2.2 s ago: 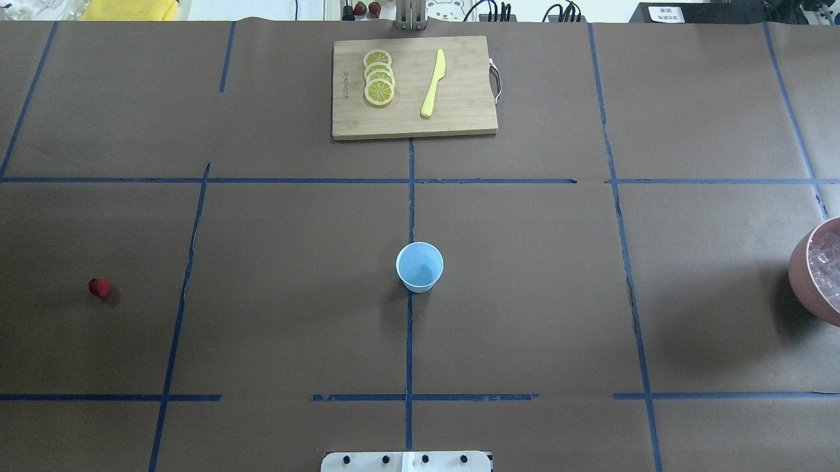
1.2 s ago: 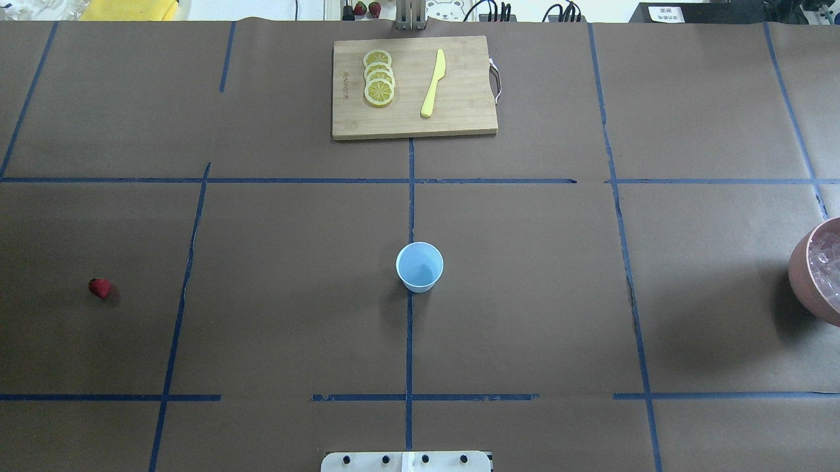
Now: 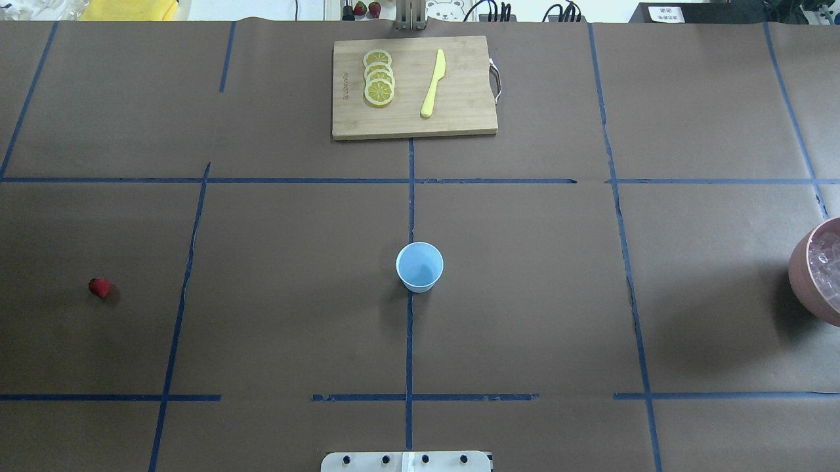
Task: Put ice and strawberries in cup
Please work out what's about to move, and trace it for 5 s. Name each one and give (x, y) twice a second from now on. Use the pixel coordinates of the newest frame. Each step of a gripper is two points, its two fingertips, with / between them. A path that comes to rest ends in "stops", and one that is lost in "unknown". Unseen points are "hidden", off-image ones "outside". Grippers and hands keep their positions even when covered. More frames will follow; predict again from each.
clear ice cube: hidden hidden hidden hidden hidden hidden hidden hidden (520, 222) (485, 234) (436, 251)
black robot gripper: outside outside outside outside outside outside outside outside (507, 231)/(529, 231) (472, 243)/(494, 243) (425, 260)/(447, 260)

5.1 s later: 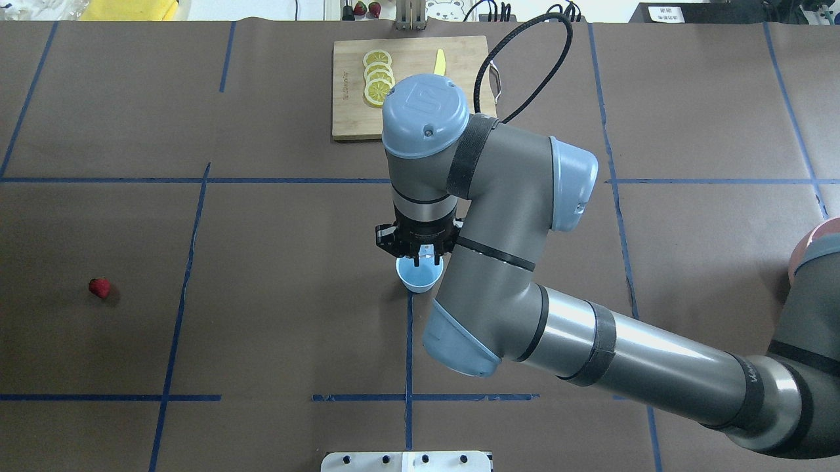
clear ice cube: (427, 254) (423, 259) (420, 264) (421, 270) stops
black robot gripper: (416, 264)/(437, 264) (413, 268)/(434, 268) (410, 272)/(431, 272) (404, 274)/(433, 273) (397, 253)/(451, 250) (449, 213)/(519, 214) (577, 201)/(650, 202) (684, 209)/(758, 206) (782, 234)/(814, 233) (837, 249)/(839, 249) outside

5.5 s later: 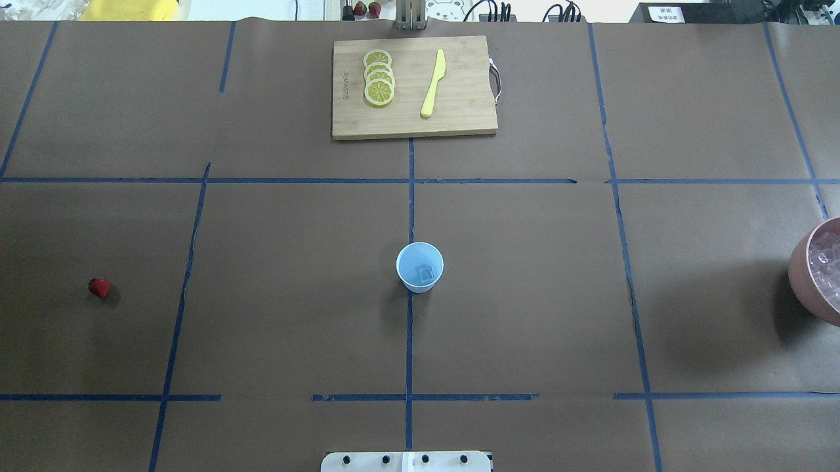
clear ice cube: hidden hidden hidden hidden hidden hidden hidden hidden (799, 187) (682, 200) (527, 218)
black robot gripper: outside outside outside outside outside outside outside outside (794, 186)/(802, 195) (674, 202)/(687, 208) (516, 224)/(536, 224)

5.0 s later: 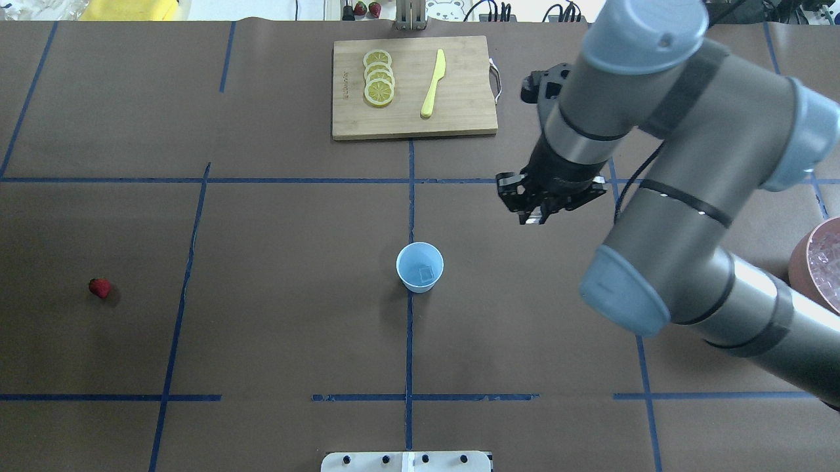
clear ice cube: (533, 216) (453, 233) (417, 253) (412, 265) (411, 270) (415, 278) stops
black robot gripper: (522, 223)/(542, 223) (443, 242)/(462, 242) (408, 262)/(427, 262) (403, 272)/(422, 272) (398, 274)/(424, 274) (388, 268)/(446, 268) (485, 223)/(552, 219) (645, 202)/(698, 190) (772, 213)/(801, 203) outside outside

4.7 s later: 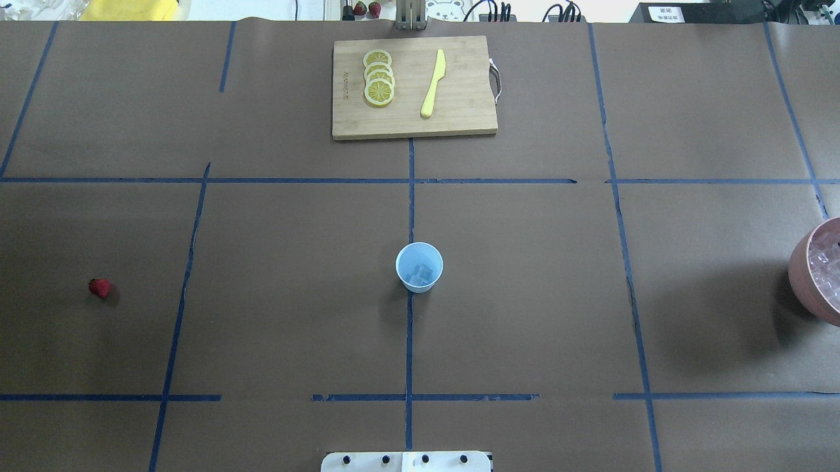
clear ice cube: hidden hidden hidden hidden hidden hidden hidden hidden hidden (772, 157) (657, 170)
black robot gripper: outside outside outside outside outside outside outside outside outside (769, 159)/(777, 169) (655, 179)/(670, 179)

